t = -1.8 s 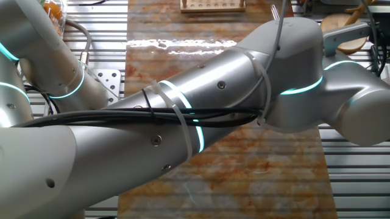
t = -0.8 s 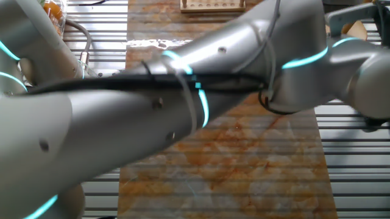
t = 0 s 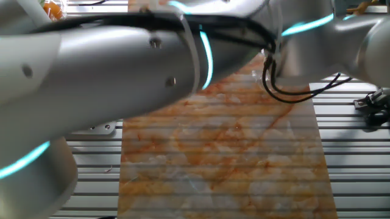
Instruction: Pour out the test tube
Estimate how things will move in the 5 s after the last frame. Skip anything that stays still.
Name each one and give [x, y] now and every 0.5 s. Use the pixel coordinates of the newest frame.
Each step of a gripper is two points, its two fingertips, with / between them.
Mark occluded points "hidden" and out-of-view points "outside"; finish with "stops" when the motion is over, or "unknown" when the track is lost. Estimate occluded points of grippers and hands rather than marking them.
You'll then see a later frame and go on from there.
clear glass test tube: hidden hidden hidden hidden hidden [280, 23] [282, 16] [283, 11] [283, 7] [283, 5] [280, 2]
gripper: [282, 35]/[287, 34] [282, 36]/[286, 35] [282, 38]/[286, 37] [282, 36]/[287, 36] [281, 33]/[286, 33] [281, 29]/[286, 29] [280, 24]/[285, 24] [278, 18]/[283, 19] [277, 15]/[281, 16] [277, 14]/[281, 16] [274, 5]/[279, 8]

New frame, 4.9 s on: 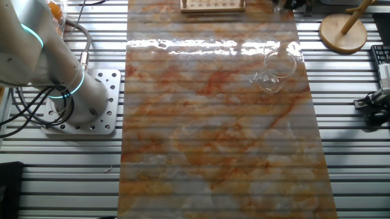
gripper: [275, 8]/[279, 10] [271, 1]/[275, 4] outside outside outside outside outside outside outside outside outside

